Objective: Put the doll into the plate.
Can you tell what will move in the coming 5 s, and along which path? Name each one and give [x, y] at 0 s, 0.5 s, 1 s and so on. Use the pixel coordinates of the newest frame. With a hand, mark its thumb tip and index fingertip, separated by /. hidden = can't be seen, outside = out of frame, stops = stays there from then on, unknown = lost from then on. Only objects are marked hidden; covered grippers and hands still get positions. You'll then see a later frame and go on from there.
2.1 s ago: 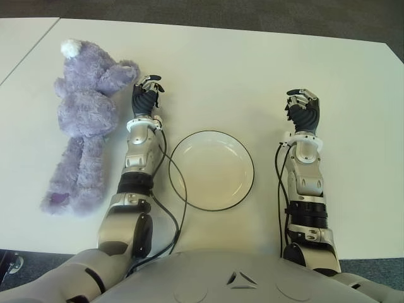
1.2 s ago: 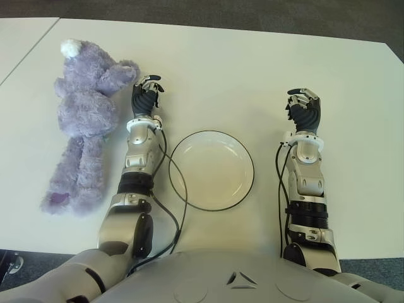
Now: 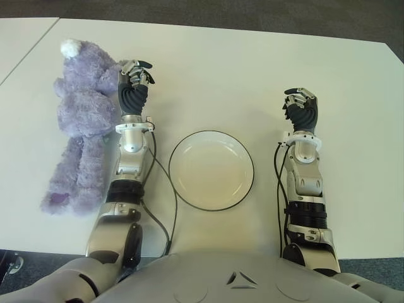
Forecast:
left robot hand: [145, 73]/[152, 66] [143, 66]/[152, 58] [134, 62]/[142, 51] [115, 55]/[118, 38] [108, 50]/[95, 23] [115, 47]/[79, 12] [123, 57]/[82, 28] [128, 60]/[90, 37] [129, 58]/[94, 35] [122, 62]/[85, 38] [115, 65]/[76, 40]

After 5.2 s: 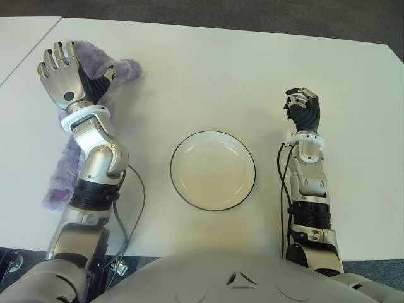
purple plush doll: [85, 119] [84, 120] [85, 119] [85, 121] [87, 123] [100, 117] [109, 110] [117, 107] [122, 102] [122, 100] [122, 99]
left robot hand: [112, 66]/[73, 42] [112, 68]/[72, 43] [122, 61]/[83, 37] [124, 62]/[85, 40] [124, 65]/[86, 43] [145, 70]/[110, 45] [162, 73]/[129, 46] [176, 78]/[147, 52] [192, 82]/[171, 52] [203, 86]/[188, 55] [206, 88]/[193, 55]

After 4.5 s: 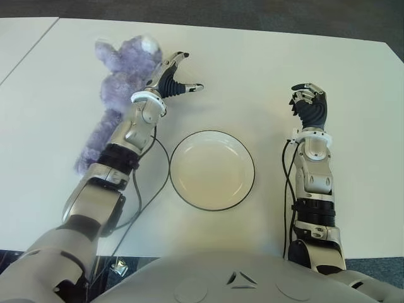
purple plush doll: [122, 100] [122, 99] [122, 99] [122, 99] [123, 99] [123, 99] [123, 99] [123, 99] [124, 99] [131, 96] [146, 91]
left robot hand: [203, 86]/[188, 55] [206, 88]/[193, 55] [207, 89]/[197, 52] [198, 79]/[181, 30] [182, 64]/[155, 16] [169, 49]/[128, 0] [150, 59]/[108, 30] [147, 62]/[110, 41] [148, 65]/[114, 50] [162, 67]/[130, 54] [183, 68]/[152, 54]

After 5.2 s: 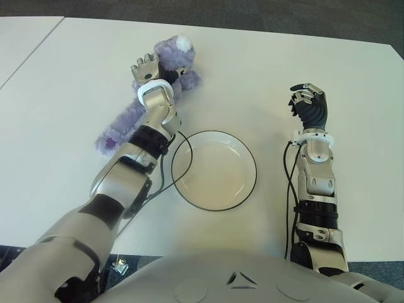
purple plush doll: [150, 91] [156, 89] [162, 87] [169, 85] [169, 85] [170, 84] [171, 83] [180, 73] [192, 51] [192, 36] [197, 31]
left robot hand: [188, 69]/[157, 54] [189, 68]/[165, 49] [192, 67]/[175, 47] [201, 71]/[186, 51] [201, 73]/[188, 52] [201, 74]/[189, 52] [202, 73]/[192, 52] [208, 63]/[199, 39] [213, 37]/[205, 14] [210, 15]/[204, 3] [215, 10]/[208, 0]
right robot hand: [295, 94]/[290, 88] [299, 93]/[295, 87] [302, 92]/[298, 86] [303, 92]/[299, 86] [304, 92]/[301, 86] [305, 92]/[301, 86] [305, 92]/[301, 86] [304, 93]/[300, 87] [303, 95]/[298, 89] stops

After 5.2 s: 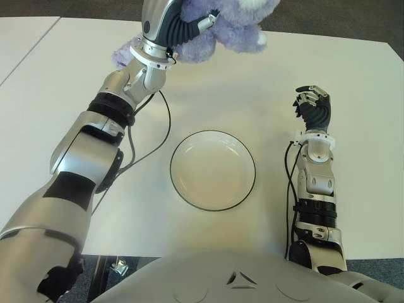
purple plush doll: [199, 30] [203, 42] [206, 53] [206, 70] [204, 88] [203, 106] [199, 122] [198, 126] [200, 133] stops
left robot hand: [218, 11]/[211, 0] [216, 30]/[213, 4] [214, 48]/[215, 7] [211, 67]/[218, 27] [209, 87]/[220, 51] [206, 107]/[222, 75] [205, 126]/[222, 98] [203, 133]/[222, 106] [202, 144]/[222, 117] [203, 147]/[224, 121] [206, 146]/[226, 119]
right robot hand: [300, 95]/[296, 90] [303, 76]/[298, 70] [305, 57]/[301, 51] [308, 53]/[303, 47] [310, 52]/[306, 46] [313, 51]/[309, 46] [316, 53]/[312, 48] [318, 55]/[313, 50] stops

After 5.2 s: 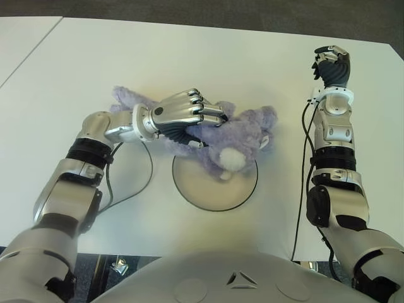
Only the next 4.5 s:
purple plush doll: [201, 131] [200, 114] [199, 105] [199, 101] [199, 99] [200, 98] [202, 95] [209, 87] [212, 84] [211, 92]
white dark-rimmed plate: [215, 171] [221, 149] [223, 135] [225, 129] [227, 127] stops
left robot hand: [208, 145]/[227, 119] [214, 127]/[228, 102] [217, 116]/[228, 91] [219, 109]/[228, 85] [221, 106]/[229, 81] [223, 103]/[230, 78] [224, 98]/[231, 72] [229, 90]/[237, 62] [232, 88]/[241, 59] [230, 97]/[241, 70]

